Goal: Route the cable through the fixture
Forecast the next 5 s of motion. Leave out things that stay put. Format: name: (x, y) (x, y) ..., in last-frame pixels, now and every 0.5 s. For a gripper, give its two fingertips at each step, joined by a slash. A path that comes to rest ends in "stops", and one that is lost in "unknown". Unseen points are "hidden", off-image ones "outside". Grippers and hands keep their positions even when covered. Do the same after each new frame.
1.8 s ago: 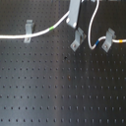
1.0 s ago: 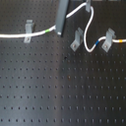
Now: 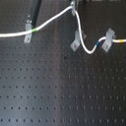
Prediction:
white cable with colored bands: (65, 30) (65, 31) (65, 32) (65, 32) (65, 32) (64, 33) (64, 33) (64, 33) (64, 34) (64, 34) (64, 35)
robot gripper: (73, 15)/(75, 13) (74, 17)/(76, 15) (74, 19)/(76, 17) (74, 20)/(75, 18) (73, 21)/(74, 19) (71, 24)/(73, 21) (70, 26)/(71, 23) (70, 28)/(71, 25) (70, 28)/(71, 26) (68, 33)/(69, 31) (67, 38)/(68, 35)

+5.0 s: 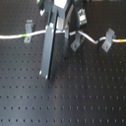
robot gripper: (67, 38)/(68, 35) (65, 44)/(67, 41) (67, 44)/(69, 41) (68, 44)/(70, 42) (68, 45)/(71, 43) (69, 45)/(72, 43) (70, 45)/(74, 43) (71, 45)/(74, 44) (70, 44)/(74, 43) (69, 40)/(73, 39) (72, 37)/(75, 35)

